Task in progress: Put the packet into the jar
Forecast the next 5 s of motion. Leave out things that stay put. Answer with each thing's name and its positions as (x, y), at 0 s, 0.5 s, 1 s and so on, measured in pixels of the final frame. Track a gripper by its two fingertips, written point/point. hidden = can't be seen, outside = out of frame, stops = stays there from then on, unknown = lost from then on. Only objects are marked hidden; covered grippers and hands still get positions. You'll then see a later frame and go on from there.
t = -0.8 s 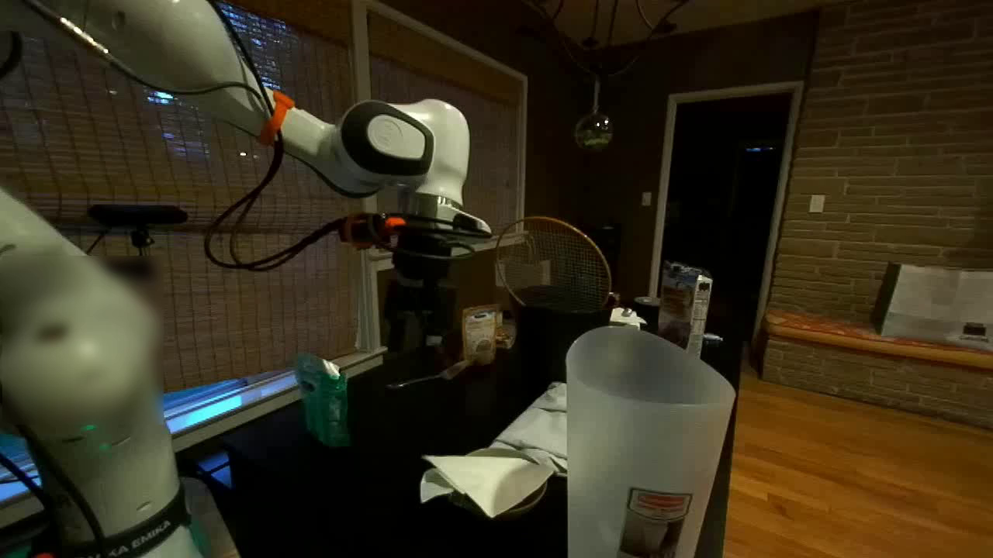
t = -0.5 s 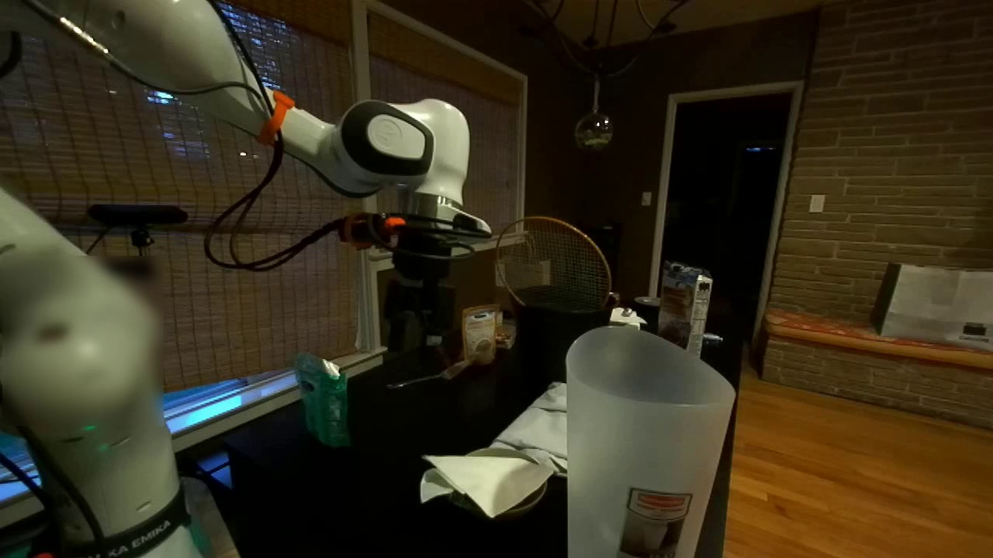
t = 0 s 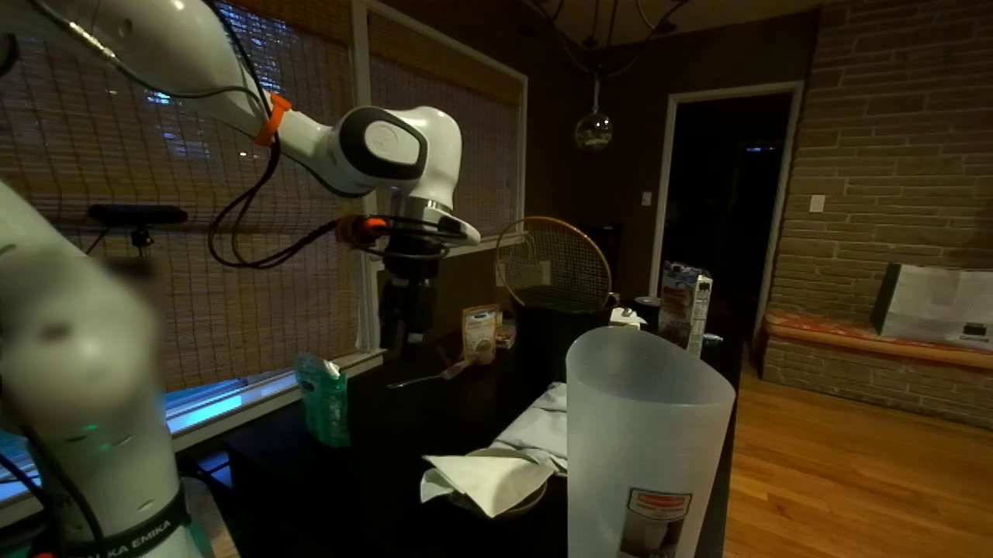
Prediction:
teal packet: (323, 401) (323, 401) (323, 401) (323, 401) (323, 401) (321, 401) (322, 401) (352, 383) (420, 327) (444, 313) (548, 242)
gripper: (411, 359)/(391, 350) (343, 350)/(347, 346) (334, 350)/(347, 344) (326, 355)/(354, 343) (313, 371)/(344, 361) (320, 394)/(337, 387) (331, 394)/(331, 394) (365, 374)/(366, 374) (427, 314)/(428, 313) (457, 295)/(458, 295) (562, 209)/(563, 208)

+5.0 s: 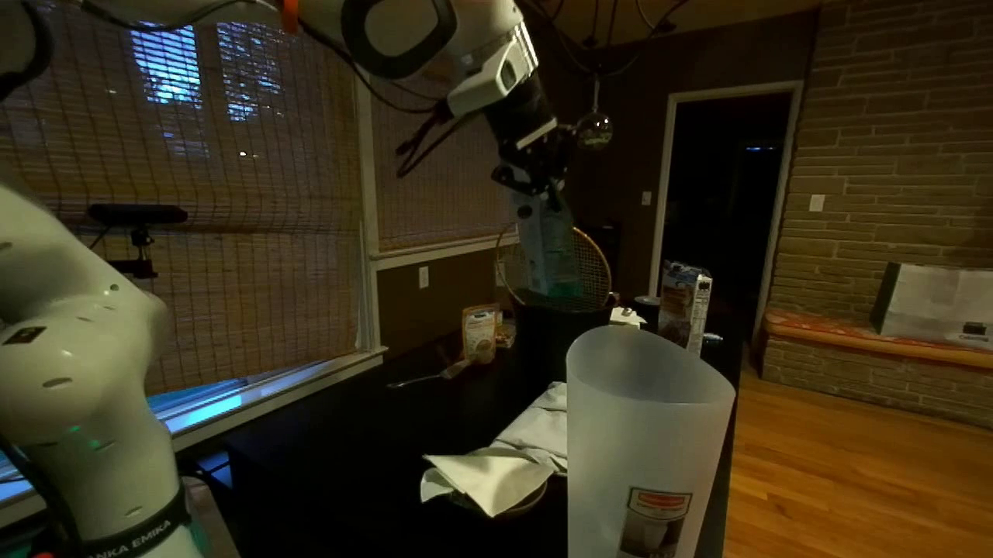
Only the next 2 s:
teal packet: (548, 242) (625, 239) (703, 237) (646, 297) (633, 480)
gripper: (562, 209)/(563, 208) (676, 189)/(678, 188) (703, 187)/(705, 186) (646, 246)/(648, 245) (606, 270)/(643, 254)

